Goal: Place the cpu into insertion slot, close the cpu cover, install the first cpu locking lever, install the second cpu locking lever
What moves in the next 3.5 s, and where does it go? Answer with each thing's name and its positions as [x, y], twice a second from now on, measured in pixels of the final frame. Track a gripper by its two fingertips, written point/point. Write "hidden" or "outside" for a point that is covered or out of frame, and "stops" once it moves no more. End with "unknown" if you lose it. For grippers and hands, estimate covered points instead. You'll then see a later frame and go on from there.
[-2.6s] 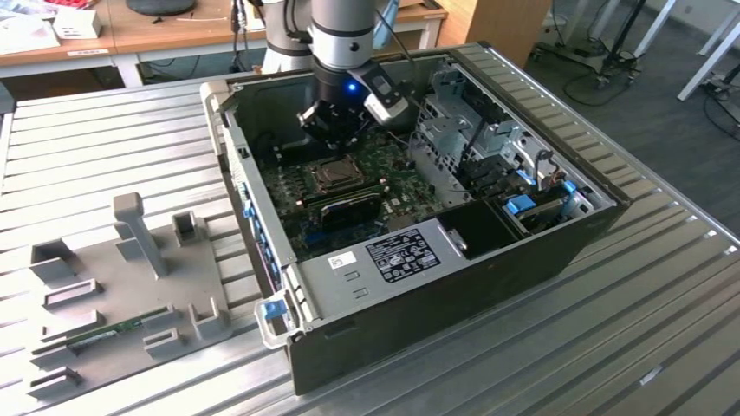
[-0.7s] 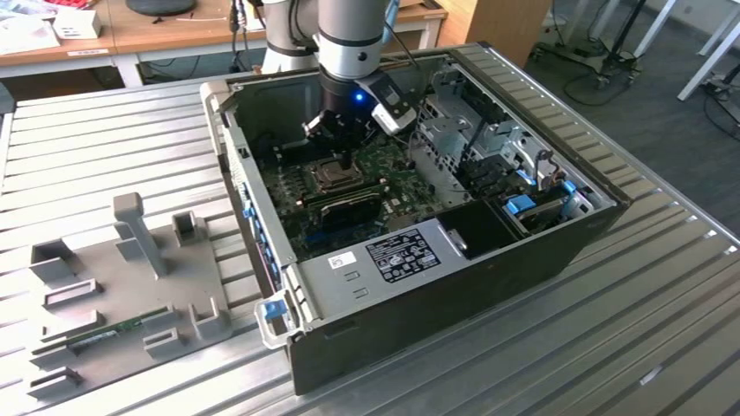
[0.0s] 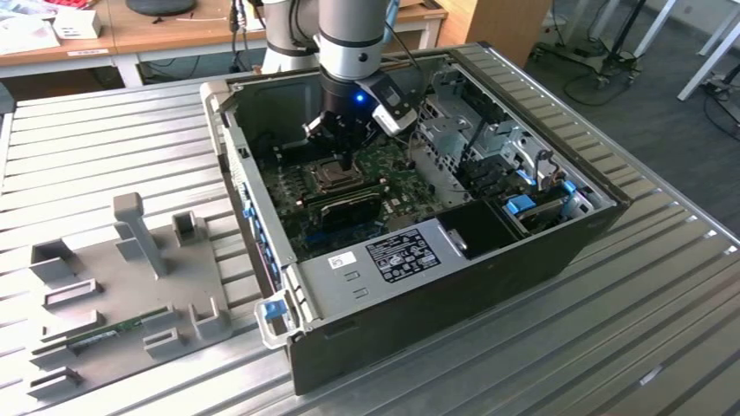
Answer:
gripper: [347, 165]/[346, 165] [347, 165]/[347, 165] [347, 165]/[347, 165] [344, 166]/[344, 166] [342, 168]/[341, 168] [339, 169]/[339, 170] [336, 172]/[335, 173] [333, 177]/[332, 177]

